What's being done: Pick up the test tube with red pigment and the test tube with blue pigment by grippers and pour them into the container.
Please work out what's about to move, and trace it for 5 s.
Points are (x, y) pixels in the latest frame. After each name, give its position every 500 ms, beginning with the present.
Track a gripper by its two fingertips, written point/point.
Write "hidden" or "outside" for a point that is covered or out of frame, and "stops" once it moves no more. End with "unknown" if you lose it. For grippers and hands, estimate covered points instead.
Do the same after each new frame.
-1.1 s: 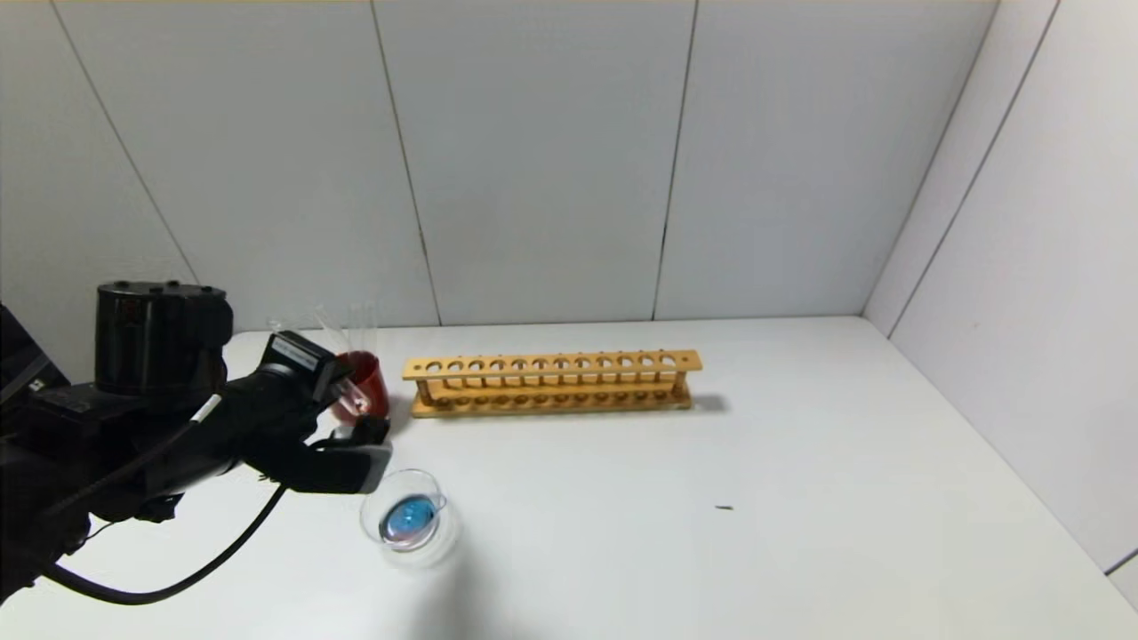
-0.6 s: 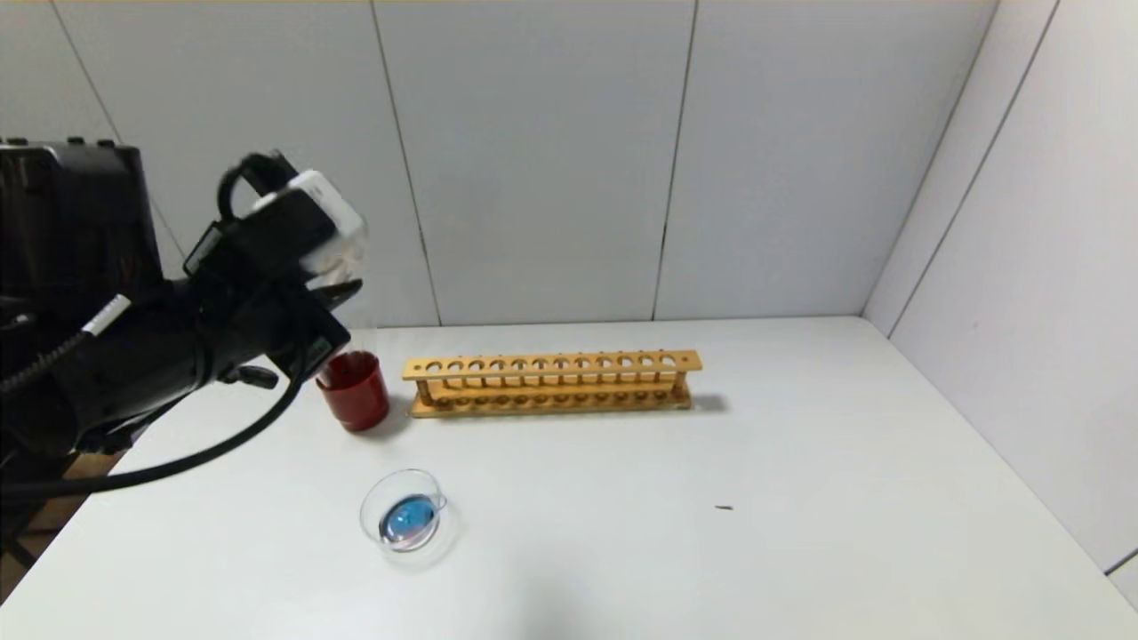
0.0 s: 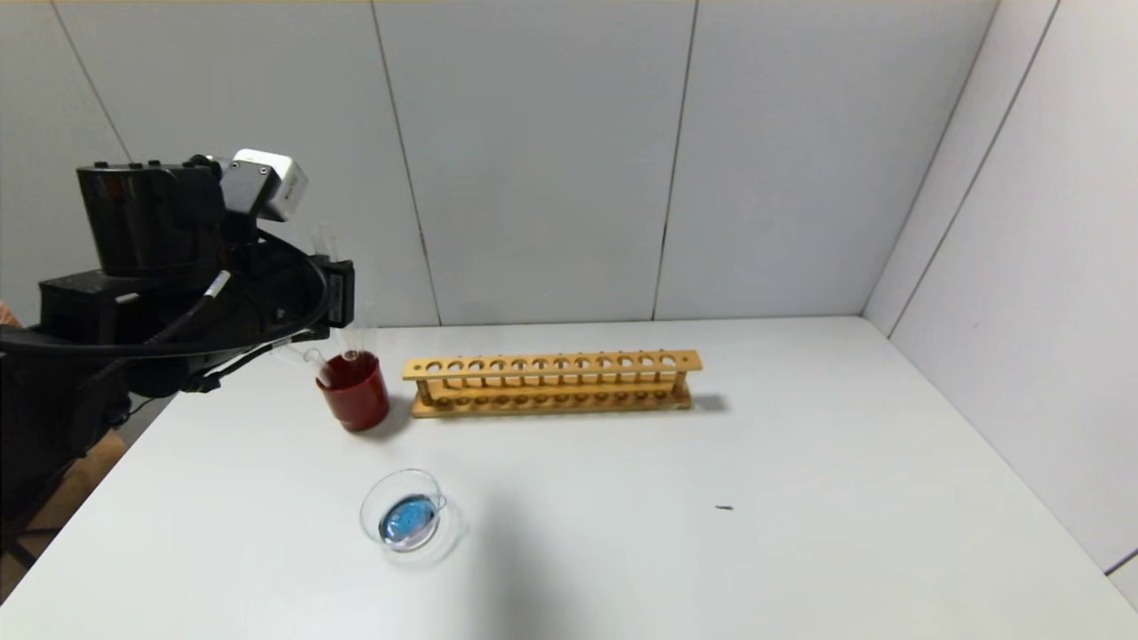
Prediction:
clear glass test tube: (336, 293) (343, 310) (348, 330) (352, 341) (354, 353) (356, 363) stops
robot's left gripper: (329, 255)/(343, 257) (335, 275)/(348, 277) (341, 292)/(353, 293) (347, 300)/(358, 301) (341, 310)/(365, 312) (317, 311)/(388, 318) (294, 240)/(378, 248) (118, 168)/(254, 182) outside outside outside

